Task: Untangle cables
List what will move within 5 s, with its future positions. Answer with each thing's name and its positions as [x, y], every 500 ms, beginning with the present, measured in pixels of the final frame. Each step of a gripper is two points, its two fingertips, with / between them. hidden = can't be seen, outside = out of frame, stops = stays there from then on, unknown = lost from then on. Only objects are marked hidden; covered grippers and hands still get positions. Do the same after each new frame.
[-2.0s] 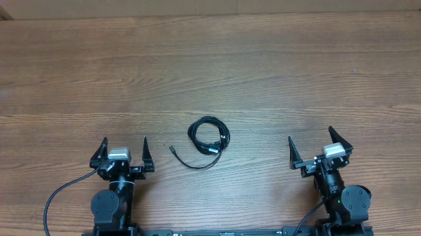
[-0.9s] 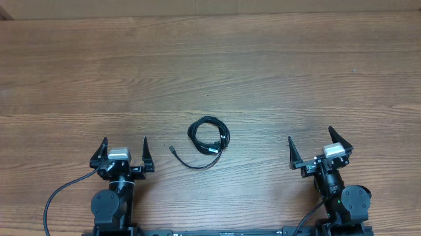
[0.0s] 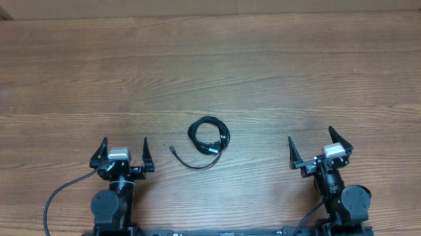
robot's left gripper: [109, 139]/[145, 138] [109, 139]/[145, 138] [109, 139]/[145, 138] [109, 139]/[145, 138] [108, 138]/[145, 137] [110, 139]/[145, 138] [111, 134]/[148, 135] [68, 141]/[125, 151] [89, 69]/[145, 99] [142, 85]/[172, 81] [167, 110]/[197, 108]
robot's right gripper: [291, 138]/[327, 128] [291, 138]/[327, 128] [291, 138]/[327, 128] [291, 138]/[327, 128] [291, 138]/[327, 128] [291, 138]/[327, 128] [291, 138]/[327, 128] [311, 143]/[356, 126] [330, 118]/[380, 100] [278, 87]/[309, 89] [248, 110]/[262, 114]

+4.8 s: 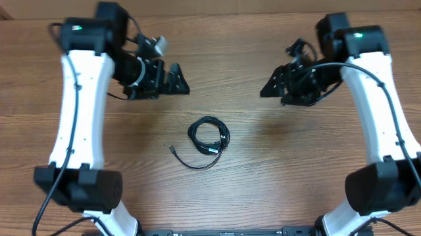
robot's left gripper: [160, 96]/[189, 91] [168, 121]/[197, 119] [178, 128]/[194, 124] [186, 141]/[196, 138] [190, 137]/[191, 137] [184, 136]/[192, 133] [189, 139]/[192, 138] [185, 139]/[190, 138] [186, 140]/[186, 140] [198, 129]/[198, 129] [190, 132]/[199, 129]
robot's right gripper: [262, 97]/[279, 102] [231, 123]/[243, 126] [224, 132]/[234, 134] [226, 133]/[235, 135] [225, 133]/[235, 135] [225, 133]/[235, 135] [225, 133]/[235, 135] [225, 134]/[235, 135] [219, 139]/[230, 140] stops

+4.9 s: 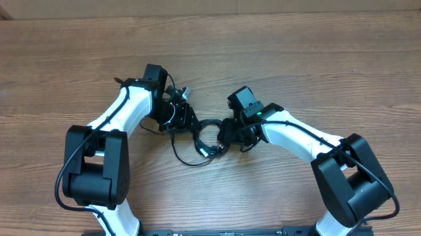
coiled black cable bundle: [207, 140] [207, 141] [207, 142] [209, 135] [216, 130] [214, 135] [211, 140] stops
robot's left gripper: [194, 130]/[202, 128] [189, 133]/[196, 130] [198, 139]/[198, 138] [201, 126]/[201, 126] [214, 118]/[214, 118] [202, 129]/[202, 129] [174, 139]/[182, 137] [196, 134]/[201, 132] [199, 139]/[205, 137] [196, 143]/[201, 141] [195, 139]/[201, 137]
robot's right gripper: [220, 138]/[231, 139] [220, 138]/[231, 139] [220, 138]/[231, 139] [223, 150]/[234, 152] [230, 140]/[243, 144] [233, 137]/[248, 141] stops

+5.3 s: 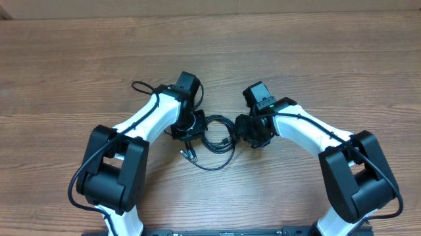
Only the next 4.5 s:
coiled black cable bundle: [211, 140] [218, 140] [220, 140] [216, 140] [214, 140] stops
robot's left gripper: [197, 138]/[202, 137] [204, 139]/[204, 139] [212, 133]/[212, 133] [189, 137]/[191, 136] [179, 137]/[191, 135] [188, 140]/[201, 140] [189, 141]/[201, 141] [192, 136]/[200, 136] [194, 128]/[203, 128] [189, 124]/[196, 124]
robot's right gripper: [233, 136]/[248, 140] [229, 136]/[248, 140] [230, 137]/[246, 140] [230, 137]/[246, 140] [230, 137]/[246, 140] [230, 137]/[246, 140] [227, 136]/[247, 140] [223, 135]/[250, 141] [221, 140]/[247, 147] [221, 139]/[247, 145]

